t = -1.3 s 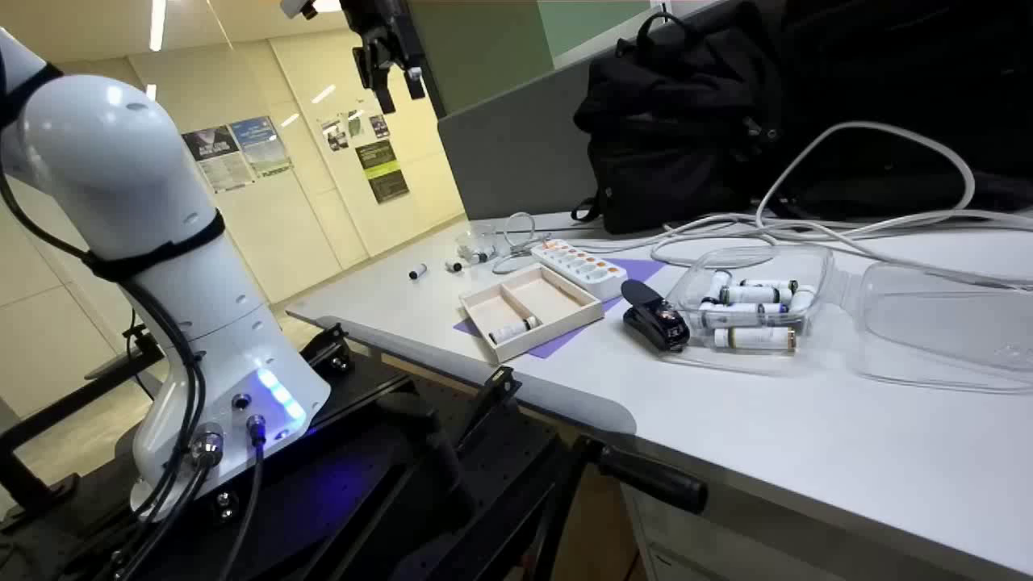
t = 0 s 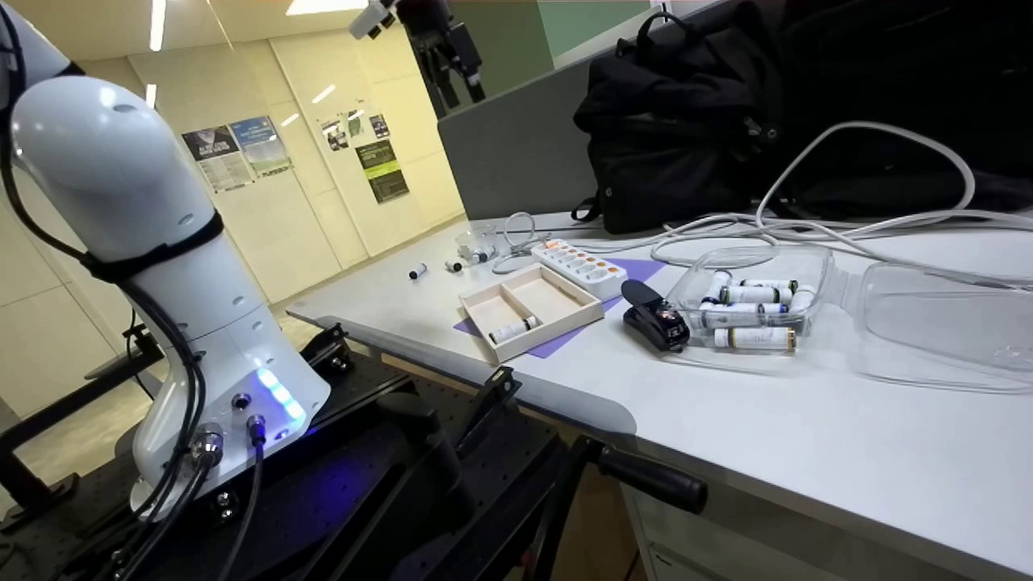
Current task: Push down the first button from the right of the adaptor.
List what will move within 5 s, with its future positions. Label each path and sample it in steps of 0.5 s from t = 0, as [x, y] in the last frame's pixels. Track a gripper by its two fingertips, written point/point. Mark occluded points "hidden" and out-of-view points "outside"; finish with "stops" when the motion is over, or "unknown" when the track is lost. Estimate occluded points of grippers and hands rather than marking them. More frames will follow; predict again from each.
black robot gripper: [454, 106]/[479, 100] [536, 147]/[559, 148] [560, 173]/[580, 176] [578, 212]/[590, 216] [599, 245]/[606, 247] [611, 256]/[618, 256] [613, 260]/[619, 260] [610, 264]/[616, 264] stops

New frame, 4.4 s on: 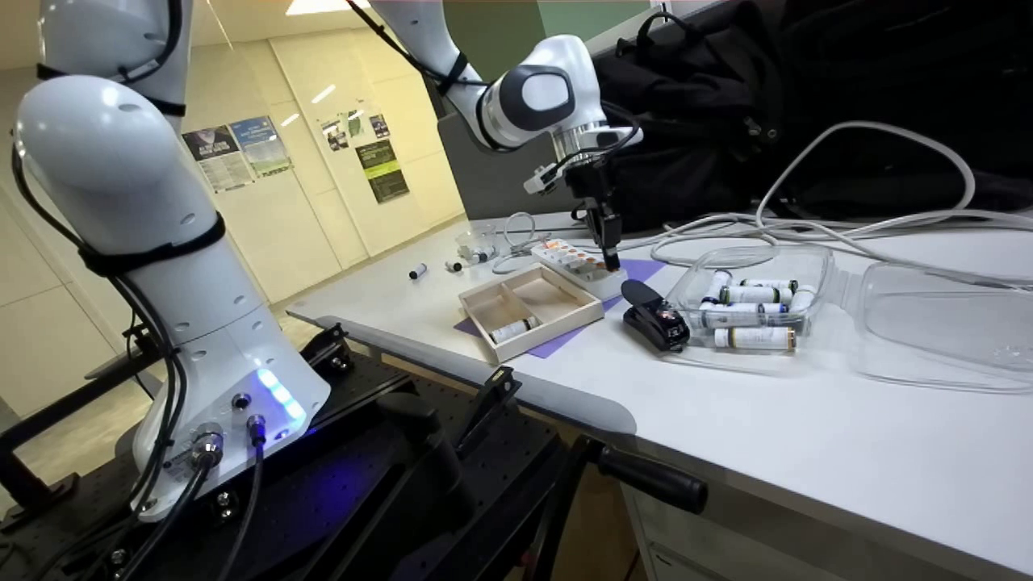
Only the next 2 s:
black robot gripper: [610, 270]/[617, 270] [612, 270]/[618, 270] [615, 272]/[621, 272] [621, 270]/[627, 270] [614, 237]/[621, 237]

